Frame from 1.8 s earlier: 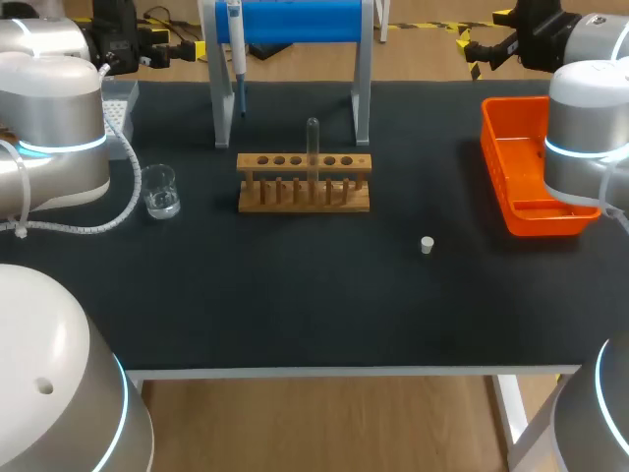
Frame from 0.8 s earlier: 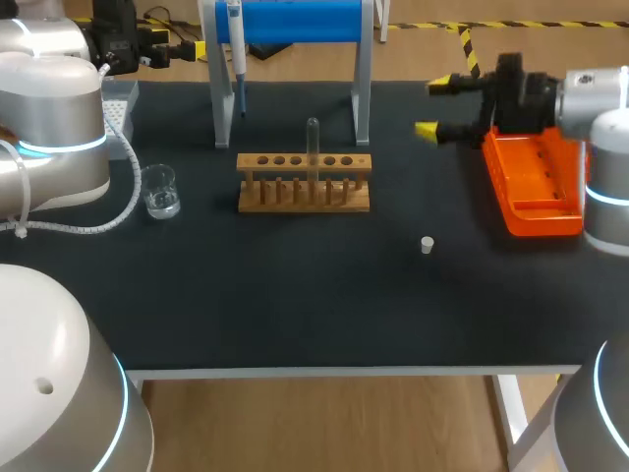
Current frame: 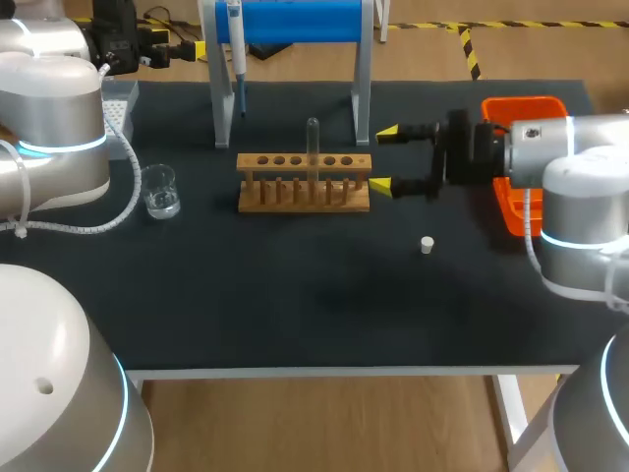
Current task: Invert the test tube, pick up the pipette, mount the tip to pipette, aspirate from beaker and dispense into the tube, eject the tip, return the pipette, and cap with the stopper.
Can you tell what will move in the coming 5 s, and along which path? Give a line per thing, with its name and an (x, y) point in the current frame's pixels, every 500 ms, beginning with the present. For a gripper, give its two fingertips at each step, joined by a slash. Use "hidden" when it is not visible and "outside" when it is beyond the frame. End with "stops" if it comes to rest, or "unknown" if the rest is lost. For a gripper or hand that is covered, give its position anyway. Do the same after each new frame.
robot's left gripper: (170, 35)/(202, 45) (201, 53)/(229, 75) (236, 106)/(264, 135) (241, 119)/(272, 147) stops
robot's right gripper: (367, 181)/(373, 141) (367, 181)/(373, 141) (367, 181)/(373, 141) (367, 181)/(373, 141) (366, 172)/(372, 132) (335, 149)/(338, 111) (313, 150)/(312, 117) (305, 156)/(300, 123) (302, 150)/(298, 130) (299, 143)/(298, 136) (299, 141)/(298, 134)

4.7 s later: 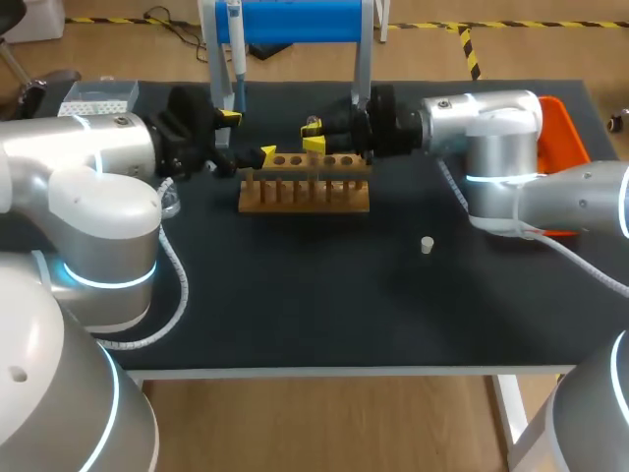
clear glass test tube: (313, 159) (313, 155) (314, 147) (319, 140) (323, 134) (327, 128) (329, 130) (331, 131) (336, 138) (341, 146) (347, 155)
robot's right gripper: (299, 142)/(298, 135) (299, 139)/(298, 131) (301, 128)/(300, 121) (302, 118)/(301, 111) (305, 110)/(304, 102) (313, 105)/(312, 98) (314, 106)/(313, 99) (314, 105)/(313, 99) (314, 104)/(314, 104) (320, 108)/(322, 112) (323, 121)/(324, 127)

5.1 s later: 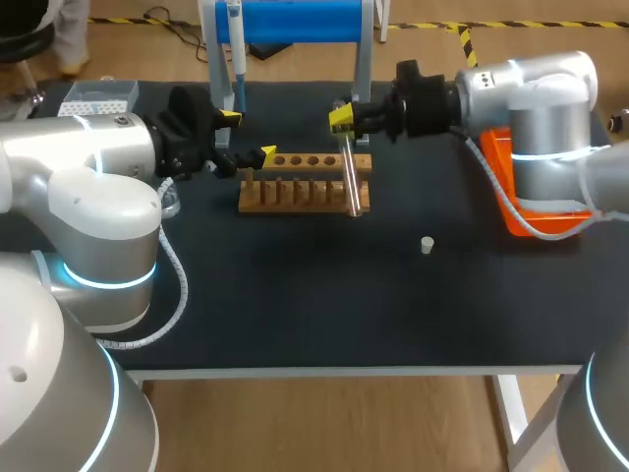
clear glass test tube: (348, 157) (364, 157) stops
robot's left gripper: (242, 119)/(273, 147) (242, 119)/(273, 147) (242, 119)/(273, 147) (242, 119)/(273, 147) (274, 111)/(298, 152) (284, 113)/(297, 164) (290, 114)/(302, 168) (295, 121)/(306, 174) (324, 135)/(324, 181) (352, 145)/(347, 188) (366, 150)/(358, 190)
robot's right gripper: (327, 121)/(328, 128) (340, 123)/(340, 131) stops

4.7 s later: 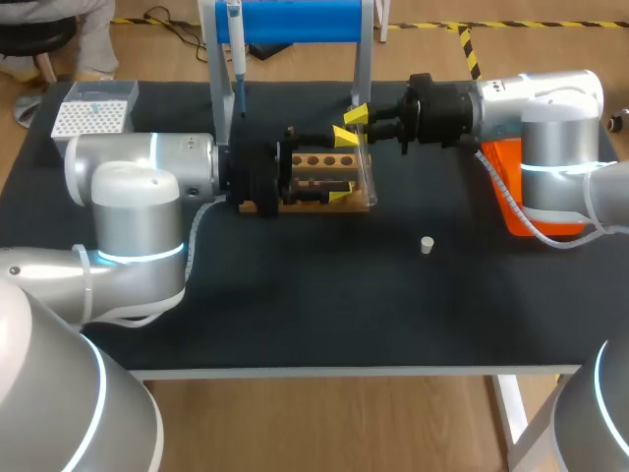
robot's left gripper: (359, 146)/(353, 188) (369, 153)/(362, 193) (379, 154)/(372, 193) (382, 159)/(376, 189) (378, 166)/(375, 184) (376, 172)/(375, 181) stops
robot's right gripper: (341, 121)/(341, 130) (341, 121)/(341, 130) (341, 121)/(341, 130) (341, 121)/(341, 130) (341, 121)/(341, 130) (341, 120)/(341, 131) (345, 101)/(345, 136) (380, 111)/(379, 124) (384, 127)/(390, 118) (389, 134)/(397, 114) (379, 162)/(393, 135)

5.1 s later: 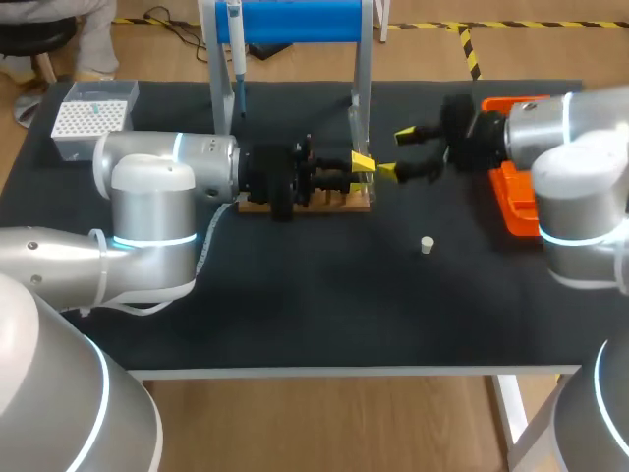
clear glass test tube: (362, 155) (362, 155) (362, 155) (357, 155) (348, 154) (344, 148) (342, 143) (331, 134) (317, 129) (316, 127) (320, 116)
robot's left gripper: (376, 171)/(375, 180) (376, 171)/(375, 180) (376, 171)/(375, 180) (376, 171)/(375, 180) (367, 167)/(366, 178) (353, 142)/(352, 155) (354, 138)/(353, 150) (347, 128)/(346, 140) (328, 108)/(329, 117) (324, 98)/(327, 106) (328, 85)/(332, 93)
robot's right gripper: (377, 171)/(391, 142) (363, 189)/(380, 156) (355, 189)/(371, 157) stops

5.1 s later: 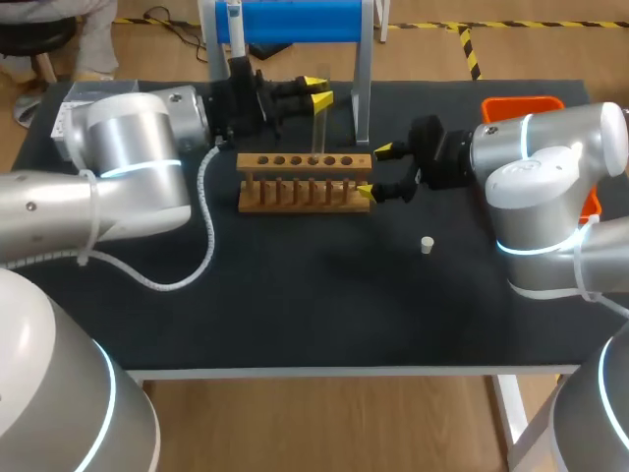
clear glass test tube: (320, 113) (319, 117) (318, 120) (317, 124) (315, 131) (315, 134) (316, 137) (315, 141) (315, 145) (314, 149) (314, 150)
robot's left gripper: (329, 85)/(332, 93) (326, 92)/(329, 100) (326, 98)/(329, 106) (327, 102)/(329, 110) (324, 109)/(326, 117) (324, 112)/(326, 120) (326, 115)/(328, 123) (325, 119)/(327, 127) (324, 122)/(326, 130) (323, 127)/(325, 134) (323, 128)/(325, 135)

